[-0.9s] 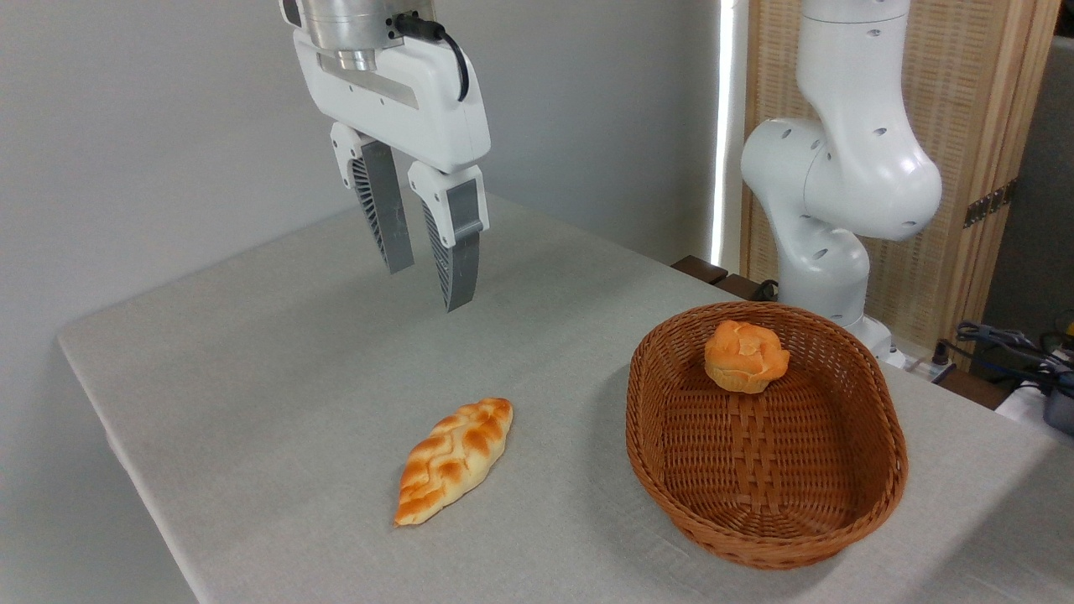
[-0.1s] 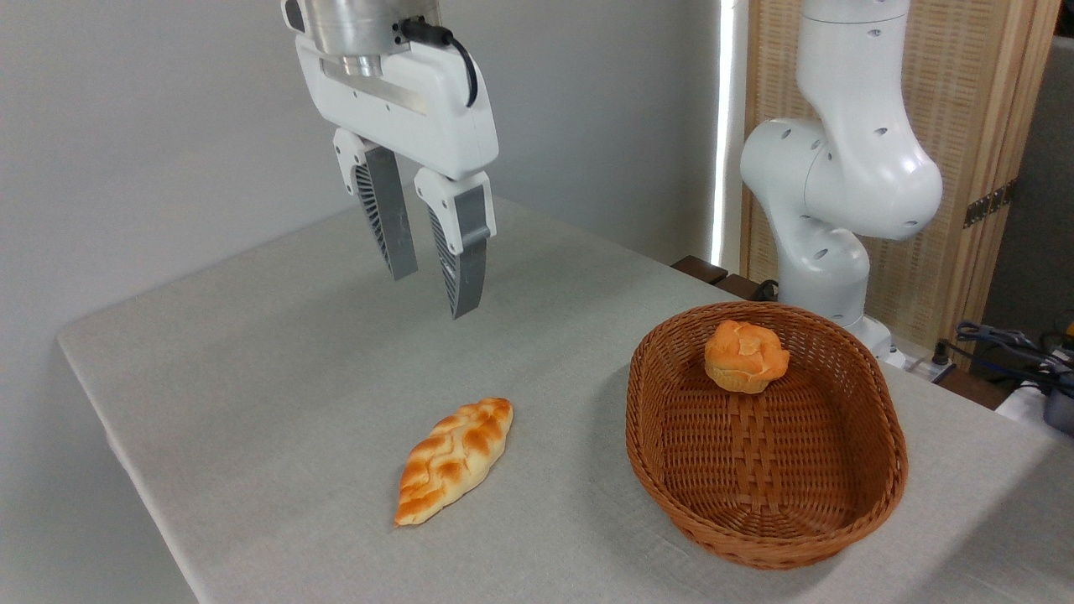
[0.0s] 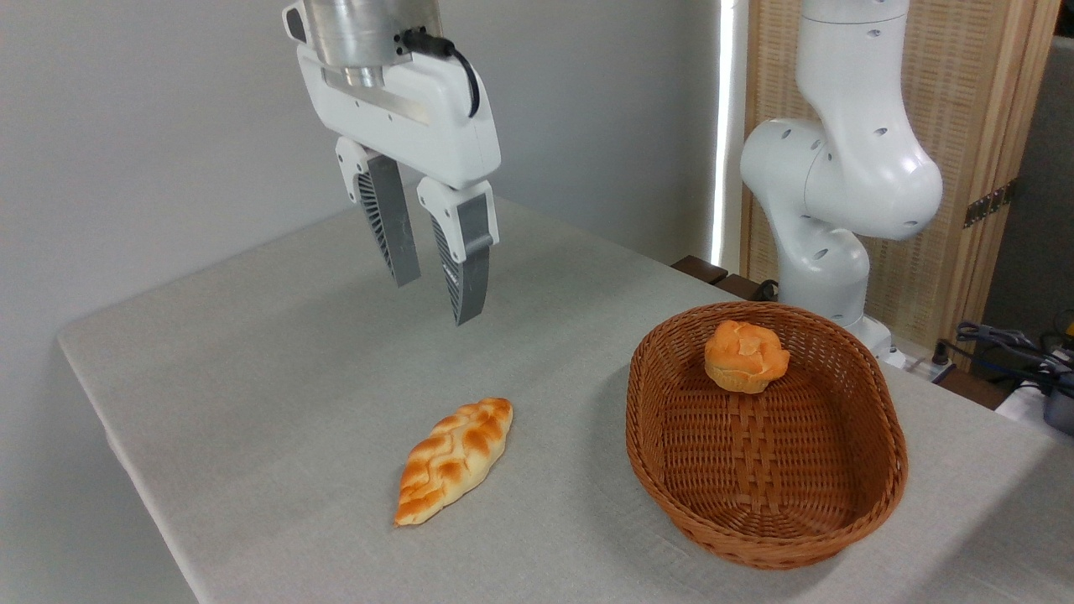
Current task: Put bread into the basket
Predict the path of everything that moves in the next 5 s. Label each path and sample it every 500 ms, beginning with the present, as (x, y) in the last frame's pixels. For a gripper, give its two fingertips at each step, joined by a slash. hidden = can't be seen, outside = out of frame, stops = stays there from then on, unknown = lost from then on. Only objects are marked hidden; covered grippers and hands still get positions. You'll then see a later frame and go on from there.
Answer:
braided golden bread: (455, 460) (455, 460) (455, 460) (455, 460) (455, 460) (455, 460) (455, 460) (455, 460) (455, 460) (445, 453) (431, 419)
white gripper with gray fingers: (408, 282)/(468, 320) (428, 346)/(487, 386) (420, 381)/(478, 424) (425, 399)/(482, 442) (431, 408)/(484, 451) (442, 416)/(492, 456) (448, 421)/(496, 460) (446, 424)/(494, 463) (445, 427)/(493, 467) (440, 424)/(478, 455) (435, 394)/(458, 414)

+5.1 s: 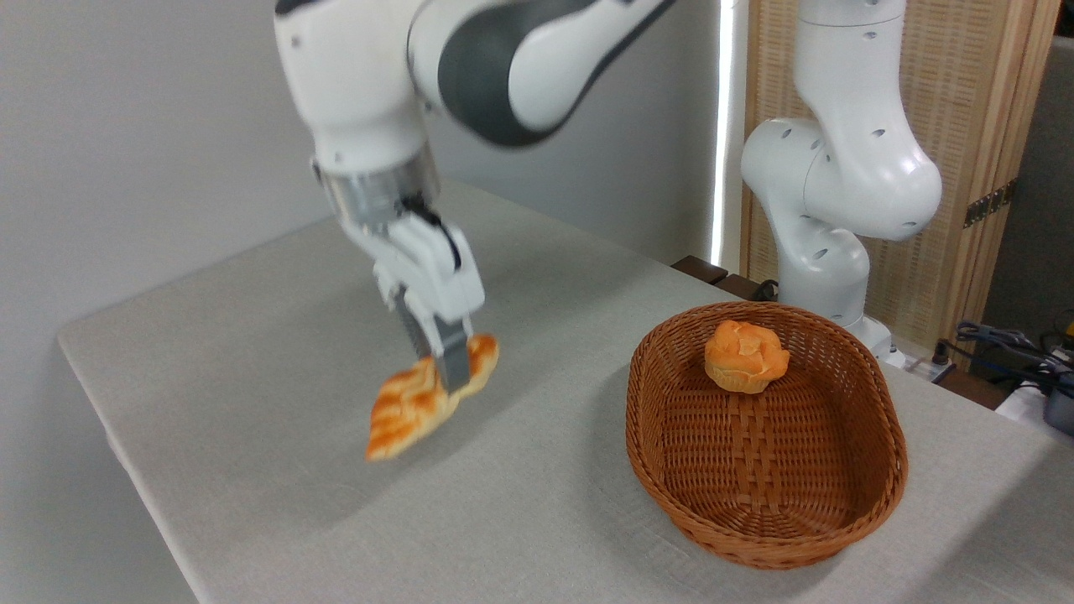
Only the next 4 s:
braided golden bread: (431, 396) (566, 346) (686, 388) (713, 413) (715, 420) (738, 453) stops
white gripper with gray fingers: (435, 371)/(458, 391) (574, 325)/(591, 341) (693, 360)/(714, 377) (722, 385)/(744, 403) (725, 393)/(749, 413) (680, 348)/(736, 406) (603, 310)/(656, 370) (511, 292)/(567, 343) (419, 274)/(478, 316)

